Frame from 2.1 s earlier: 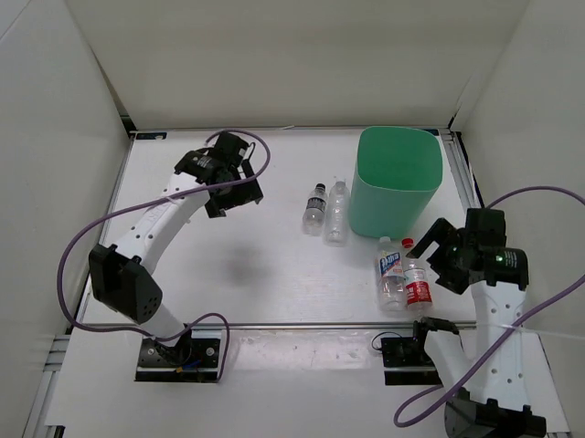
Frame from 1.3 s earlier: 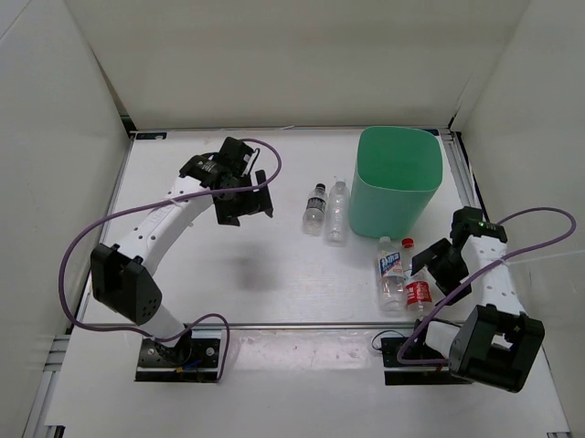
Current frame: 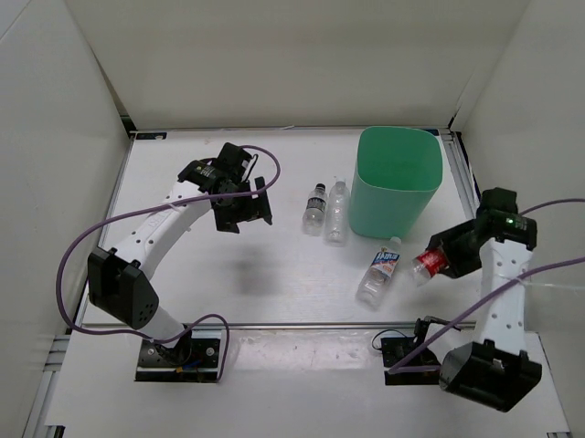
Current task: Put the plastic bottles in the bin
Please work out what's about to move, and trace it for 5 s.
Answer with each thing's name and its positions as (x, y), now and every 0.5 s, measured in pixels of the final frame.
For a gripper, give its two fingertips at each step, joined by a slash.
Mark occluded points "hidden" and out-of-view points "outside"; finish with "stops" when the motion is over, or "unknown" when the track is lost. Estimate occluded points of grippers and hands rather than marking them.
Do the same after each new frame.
bottle with red label and red cap: (442, 256) (464, 148) (403, 162) (393, 188) (393, 188) (393, 188) (393, 188) (393, 190) (393, 190) hidden (393, 190)
bottle with blue and orange label: (379, 272) (379, 272) (379, 272) (379, 272) (380, 271) (387, 263) (427, 184) (412, 157) (381, 180) stops
small bottle with black label: (314, 209) (314, 209) (314, 209) (314, 209) (314, 209) (314, 209) (314, 209) (314, 209) (314, 208) (308, 197) (311, 153)
robot's left gripper: (239, 230)/(270, 222) (243, 225)/(274, 217) (239, 231)/(270, 223) (239, 228)/(271, 219) (242, 230)/(273, 223) (239, 233)/(270, 226) (236, 230)/(267, 221) (255, 213)/(283, 204) (287, 195)/(313, 187) (299, 215)/(319, 210) (302, 156)/(320, 148)
robot's right gripper: (428, 251)/(439, 271) (450, 146)/(459, 168) (398, 140)/(427, 163) (390, 240)/(416, 262) (369, 264)/(395, 283) (379, 278)/(389, 285) (418, 189)/(430, 201) (391, 153)/(420, 175) (415, 152)/(445, 176) (408, 175)/(440, 196) (409, 188)/(442, 209)

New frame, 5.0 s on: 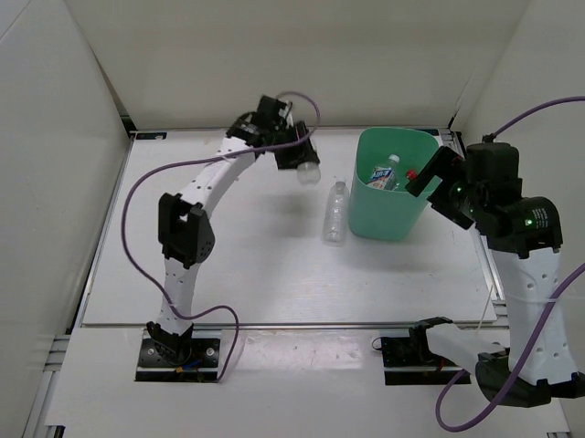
small bottle with black label: (304, 157) (375, 113) (406, 189) (404, 201) (404, 201) (404, 201) hidden (409, 201) stops
clear unlabelled bottle: (336, 212) (336, 212) (336, 212) (336, 212) (337, 212) (338, 212) (342, 212) (331, 210) (345, 135) (391, 122) (418, 173)
robot's left gripper: (301, 167)/(318, 160) (372, 110)/(388, 107) (324, 114)/(352, 111) (293, 192)/(315, 185) (314, 201)/(335, 194) (325, 205)/(345, 196) (332, 217)/(350, 207) (331, 229)/(343, 220) (324, 129)/(338, 125) (378, 137)/(398, 141) (316, 131)/(348, 135)
robot's right gripper: (409, 186)/(441, 207) (430, 186)/(463, 209) (416, 200)/(449, 218) (410, 200)/(444, 215) (411, 203)/(445, 216) (410, 204)/(445, 217) (406, 203)/(440, 216) (404, 207)/(438, 222) (416, 213)/(447, 232) (429, 209)/(462, 230) (439, 209)/(472, 234)

